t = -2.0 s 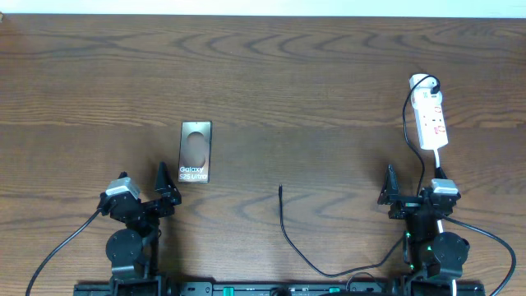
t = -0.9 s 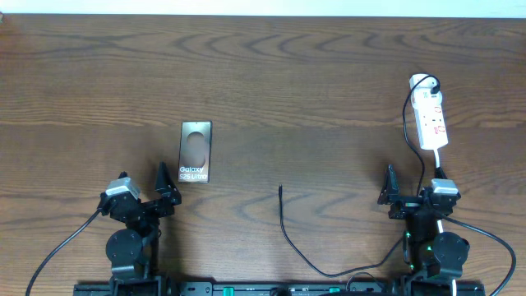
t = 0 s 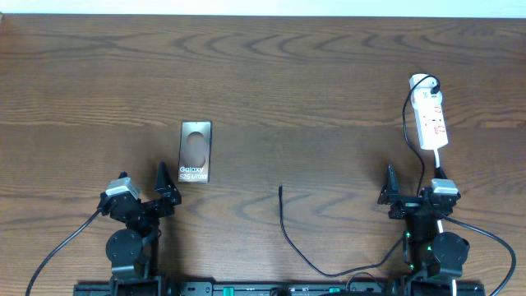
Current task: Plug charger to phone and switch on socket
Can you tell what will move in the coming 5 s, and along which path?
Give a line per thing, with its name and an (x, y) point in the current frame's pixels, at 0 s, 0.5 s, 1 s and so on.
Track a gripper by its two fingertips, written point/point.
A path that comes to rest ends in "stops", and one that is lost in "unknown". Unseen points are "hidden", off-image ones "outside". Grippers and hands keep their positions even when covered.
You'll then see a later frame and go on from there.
robot's left gripper: (127, 173)/(163, 165) (127, 173)/(163, 165) (126, 173)/(164, 165) (118, 135)/(159, 129) (125, 135)/(165, 132) (130, 141)/(168, 138) (141, 140)/(183, 138) (160, 150)/(198, 151) (165, 146)/(203, 148) (164, 132)/(202, 134) (171, 137)/(209, 140)

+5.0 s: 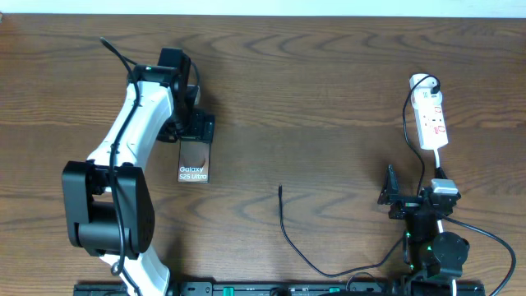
robot's left gripper: (171, 137)/(209, 140) (175, 132)/(212, 135) (176, 137)/(212, 140) (179, 147)/(214, 150) (178, 146)/(213, 150) (177, 147)/(212, 149) (178, 146)/(213, 147) (180, 150)/(215, 151) stops

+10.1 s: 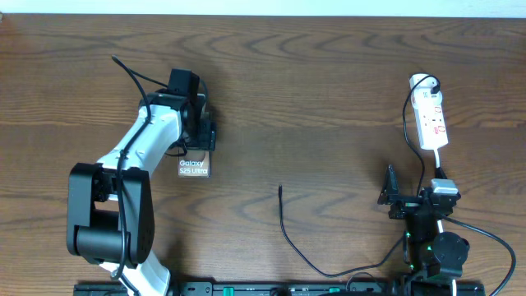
Galaxy S25 Ultra phone: (196, 146) (196, 150) (196, 153) (196, 154) (197, 156) (199, 157) (199, 157) (199, 157) (198, 157) (199, 156) (199, 153)
robot's left gripper: (182, 142)/(210, 144) (183, 148)/(210, 150) (184, 151)/(211, 153) (180, 152)/(213, 155) (181, 156)/(215, 158) (183, 158)/(216, 160) (182, 160)/(216, 162) (182, 162)/(216, 165) (184, 162)/(213, 165) stops

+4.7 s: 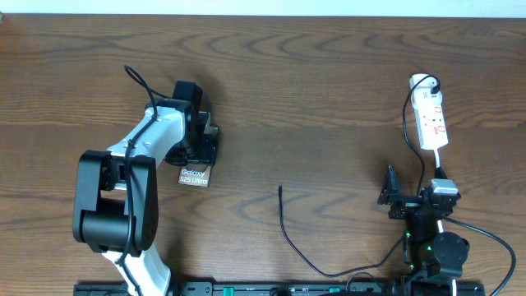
Galaxy S25 Ultra phone: (199, 155) (200, 151) (199, 146) (200, 143) (194, 146) stops
robot's left gripper: (187, 160)/(212, 163) (187, 157)/(212, 160) (187, 149)/(212, 152) (187, 145)/(213, 148) (188, 148)/(214, 151) (201, 148)/(203, 148) (187, 147)/(217, 150) (183, 144)/(216, 148) (180, 137)/(213, 144) (175, 134)/(208, 143) (175, 135)/(208, 142)

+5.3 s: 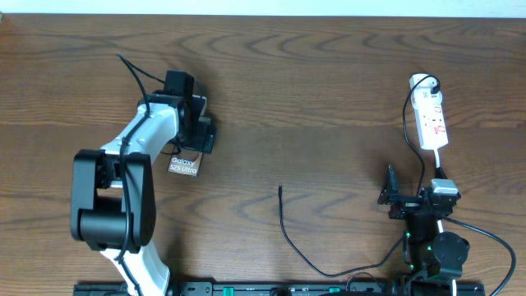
Galaxy S25 Ultra phone: (191, 145) (191, 145) (191, 145) (192, 146) (192, 146) (192, 146) (192, 145) (191, 144) (191, 142) (218, 119) (246, 96)
robot's left gripper: (176, 139)/(208, 146) (177, 142)/(209, 149) (178, 142)/(209, 149) (178, 143)/(209, 151) (180, 144)/(207, 151) (180, 144)/(206, 151) (180, 144)/(206, 151) (180, 145)/(206, 152) (179, 140)/(206, 146) (215, 140)/(239, 136) (254, 108)/(263, 88)

